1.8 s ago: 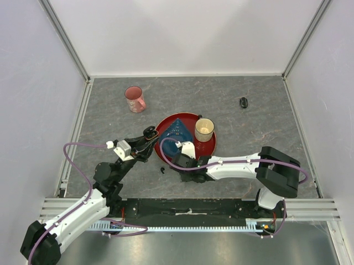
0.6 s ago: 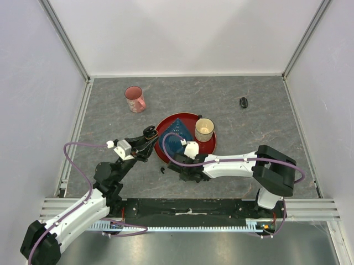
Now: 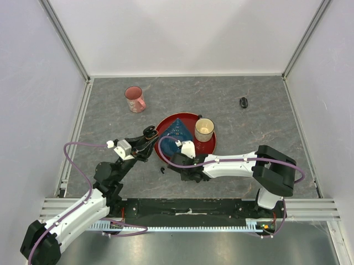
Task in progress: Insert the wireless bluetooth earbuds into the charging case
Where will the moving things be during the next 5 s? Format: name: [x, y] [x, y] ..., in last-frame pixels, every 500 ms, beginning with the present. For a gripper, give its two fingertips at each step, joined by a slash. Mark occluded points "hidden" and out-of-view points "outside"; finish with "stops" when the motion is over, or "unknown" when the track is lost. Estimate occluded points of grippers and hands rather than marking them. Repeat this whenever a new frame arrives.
black charging case with gold rim: [150, 132] [150, 132] [150, 132] [150, 132] [152, 133] [158, 134] [163, 137] stops
first black stem earbud: hidden hidden hidden hidden hidden [191, 135] [178, 133] [167, 138] stops
robot's left gripper: [155, 133]/[158, 136] [155, 133]/[158, 136] [155, 133]/[158, 136] [155, 133]/[158, 136] [156, 133]/[159, 136] [163, 134]/[165, 138] [168, 138]/[170, 142] stops
robot's right gripper: [185, 174]/[188, 174] [182, 175]/[189, 174] [186, 175]/[192, 174] [188, 175]/[190, 174] [186, 155]/[188, 154] [191, 133]/[194, 132] [180, 128]/[182, 127] [166, 136]/[168, 134] stops

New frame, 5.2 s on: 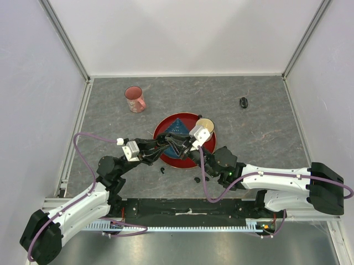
black charging case with gold rim: [163, 140] [163, 140] [162, 139] [161, 138] [159, 137] [154, 133] [145, 132] [137, 129] [130, 126] [127, 125] [126, 125]
robot's left gripper: [168, 139]/[170, 143] [168, 140]/[170, 144] [167, 139]/[169, 143] [166, 138]/[168, 142] [164, 137]/[167, 141] [159, 134]/[162, 137] [149, 131]/[152, 134] [142, 128]/[145, 131] [134, 124]/[138, 126] stops
robot's right gripper: [166, 136]/[168, 134] [166, 137]/[168, 135] [165, 137]/[168, 135] [165, 138]/[167, 136] [163, 137]/[181, 125] [183, 125]/[200, 124] [173, 163]/[184, 163] [162, 164]/[172, 165] [161, 166]/[168, 168] stops

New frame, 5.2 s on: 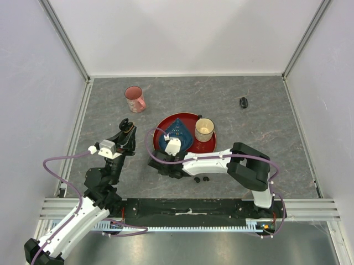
black charging case with gold rim: [126, 125] [127, 125] [127, 125] [128, 125] [128, 125] [129, 125] [129, 125] [129, 125] [131, 126] [141, 128] [153, 134]
second black stem earbud: hidden hidden hidden hidden hidden hidden hidden hidden hidden [180, 142] [175, 129]
robot's left gripper: [131, 124]/[135, 126] [131, 124]/[135, 126] [132, 124]/[136, 126] [132, 125]/[136, 126] [132, 125]/[137, 126] [132, 125]/[137, 126] [132, 125]/[137, 126] [133, 125]/[137, 126] [134, 125]/[138, 126] [146, 127]/[150, 129] [158, 133]/[161, 137]
robot's right gripper: [162, 167]/[167, 168] [162, 166]/[165, 166] [169, 169]/[171, 169] [180, 175]/[182, 175] [178, 177]/[184, 176] [181, 177]/[186, 176] [182, 178]/[187, 177] [182, 177]/[185, 177] [180, 168]/[183, 167] [182, 140]/[184, 140] [178, 127]/[180, 127]

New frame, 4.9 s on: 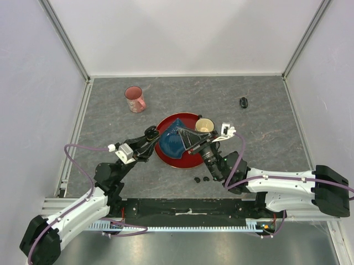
black charging case with gold rim: [152, 133] [156, 136] [157, 137] [157, 137] [156, 137] [155, 136] [154, 135] [153, 133] [153, 133] [154, 134] [164, 141]
second black stem earbud: [176, 129] [165, 131] [158, 133] [155, 135] [154, 136] hidden hidden hidden hidden hidden hidden
robot's left gripper: [156, 132]/[160, 136] [162, 136]/[165, 139] [163, 136]/[165, 140] [163, 136]/[165, 140] [162, 136]/[165, 140] [160, 135]/[163, 139] [159, 134]/[162, 138] [158, 133]/[161, 137] [158, 133]/[161, 137] [159, 134]/[162, 138] [170, 141]/[172, 145]
robot's right gripper: [179, 128]/[181, 128] [166, 130]/[168, 129] [159, 132]/[160, 131] [156, 134]/[157, 133] [155, 135]/[156, 134] [153, 137]/[155, 136] [152, 137]/[155, 135] [150, 139]/[158, 134] [152, 138]/[163, 131] [153, 136]/[167, 127] [168, 121]/[185, 118]

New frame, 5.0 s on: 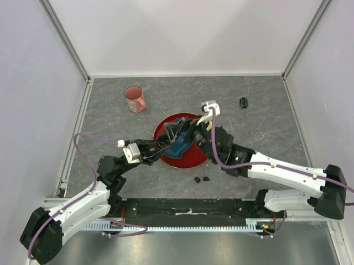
black charging case with gold rim: [164, 141] [168, 145] [170, 142] [144, 124] [146, 135] [145, 142] stops
robot's left gripper: [169, 140]/[171, 145] [173, 145]/[175, 149] [174, 142]/[175, 146] [147, 122]/[150, 123] [149, 139]/[151, 138] [147, 144]/[150, 143] [143, 144]/[149, 139] [130, 138]/[140, 132] [129, 123]/[141, 122] [144, 125]/[153, 126] [143, 126]/[153, 127]
robot's right gripper: [166, 123]/[183, 119] [166, 131]/[182, 127] [170, 136]/[185, 132] [191, 127]/[208, 128] [194, 129]/[211, 130] [196, 129]/[213, 131] [196, 129]/[214, 131] [211, 122]/[229, 125] [244, 110]/[259, 118] [240, 98]/[253, 101] [239, 102]/[250, 104]

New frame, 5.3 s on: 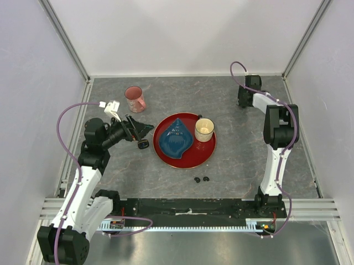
glossy black oval charging case: [243, 102] [243, 104] [235, 100] [212, 107] [184, 129] [183, 134] [182, 138] [182, 141] [177, 137] [167, 134] [166, 136]
robot's left gripper: [143, 125]/[153, 126] [139, 126]/[150, 125] [140, 127]/[151, 127] [146, 125]/[155, 126] [164, 128]/[171, 133] [173, 134]/[179, 138] [176, 137]/[180, 140] [180, 138]/[182, 139] [172, 135]/[174, 137] [162, 132]/[164, 135] [162, 135]/[164, 138]
robot's right gripper: [241, 104]/[248, 104] [240, 104]/[247, 105] [235, 102]/[241, 103] [200, 114]/[205, 110] [182, 140]/[186, 132] [179, 143]/[183, 135] [179, 145]/[183, 137] [180, 144]/[184, 136] [179, 137]/[194, 124] [181, 126]/[193, 126] [173, 128]/[175, 135]

